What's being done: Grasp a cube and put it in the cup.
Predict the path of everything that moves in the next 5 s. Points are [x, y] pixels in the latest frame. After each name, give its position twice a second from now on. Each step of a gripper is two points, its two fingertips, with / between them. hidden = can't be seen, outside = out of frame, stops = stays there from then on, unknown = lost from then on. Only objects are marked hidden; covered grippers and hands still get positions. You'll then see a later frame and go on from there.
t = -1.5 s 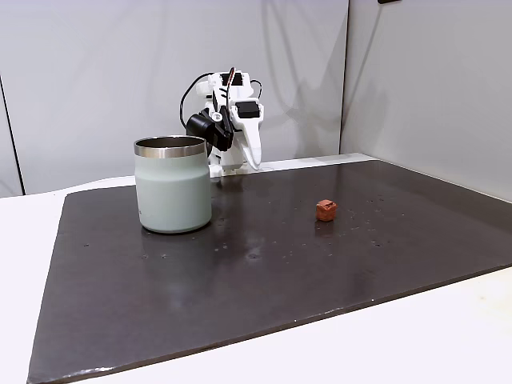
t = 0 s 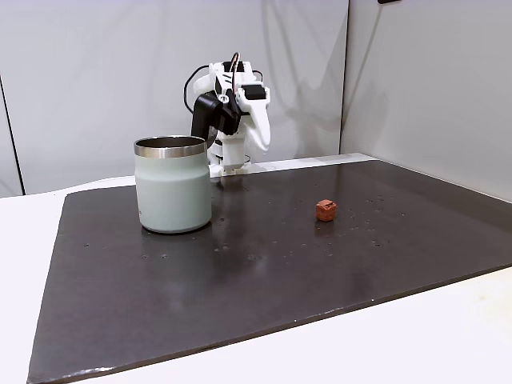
gripper: [265, 151]/[265, 151] [276, 115]/[276, 115] [290, 107]/[290, 107] [308, 121]/[308, 121] [317, 131]/[317, 131] [317, 131]/[317, 131] [313, 145]/[333, 144] [306, 165]/[325, 167] [307, 186]/[326, 192] [309, 202]/[328, 211] [317, 211]/[337, 222]

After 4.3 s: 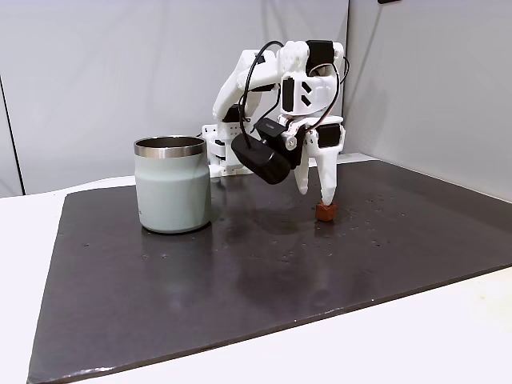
small red-orange cube: [326, 210] [326, 210] [324, 210] [319, 208] [328, 172] [323, 111] [267, 95] [199, 84] [149, 95] [155, 108] hidden
gripper: [307, 197]/[325, 206] [316, 208]/[336, 218] [316, 213]/[333, 222] [316, 212]/[322, 215] [327, 183]/[333, 184] [321, 122]/[327, 120] [295, 108]/[299, 104] [187, 81]/[186, 76] [144, 105]/[141, 102] [154, 118]/[152, 117] [155, 120]/[149, 114]

